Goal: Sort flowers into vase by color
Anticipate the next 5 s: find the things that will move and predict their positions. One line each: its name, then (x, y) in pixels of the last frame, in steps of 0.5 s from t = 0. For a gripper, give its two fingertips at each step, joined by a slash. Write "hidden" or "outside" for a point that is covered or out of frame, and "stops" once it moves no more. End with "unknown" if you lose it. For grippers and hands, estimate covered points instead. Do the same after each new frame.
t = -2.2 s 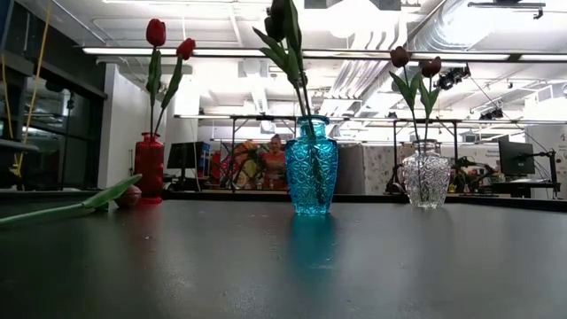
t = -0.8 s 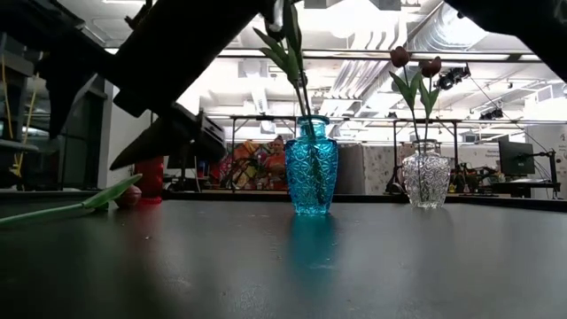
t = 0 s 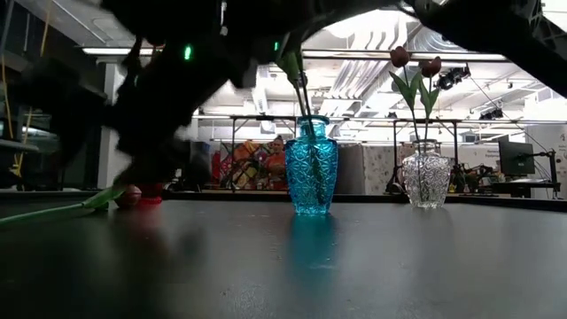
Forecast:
dusky pink tulip with green stem: (89, 203) (87, 202) (89, 201) (92, 202) (93, 202) (94, 201) (94, 207) (98, 215) stops
right gripper: (60, 168)/(114, 183) (55, 190)/(107, 203) (66, 200)/(102, 209) (88, 202)/(98, 205) (69, 194)/(75, 196) (41, 183)/(48, 186) (62, 201)/(66, 205) (82, 187)/(87, 190) (89, 190)/(101, 194) (92, 199)/(114, 205) (96, 208)/(127, 217)

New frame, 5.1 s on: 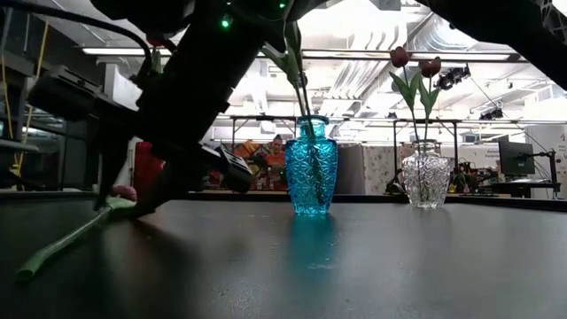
dusky pink tulip with green stem: (97, 219) (170, 113) (425, 92) (523, 81) (399, 14) (431, 7) (422, 41) (417, 70) (419, 90) (421, 111) (430, 114)
right gripper: (97, 210)/(129, 219) (146, 123)/(159, 128) outside outside (412, 24)/(415, 27) (427, 12)/(429, 16) (417, 36)/(419, 40) (411, 53)/(413, 56) (412, 58)/(414, 62) (412, 64)/(415, 67) (415, 64)/(428, 77)

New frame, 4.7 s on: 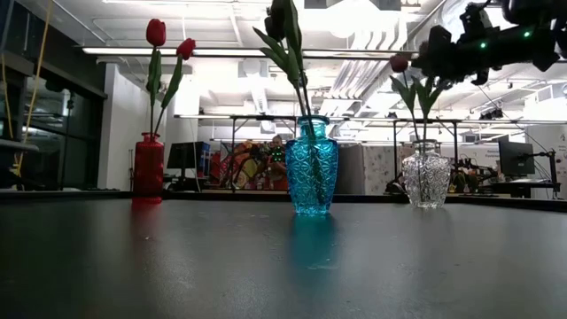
right gripper: (410, 62)/(416, 66) (418, 65)/(436, 85) (459, 74)/(473, 80) (434, 59)/(453, 69) (416, 45)/(438, 60) (425, 40)/(442, 61) (437, 37)/(447, 63) (453, 43)/(456, 70) (461, 66)/(464, 72) (464, 74)/(468, 73) (464, 74)/(468, 73)

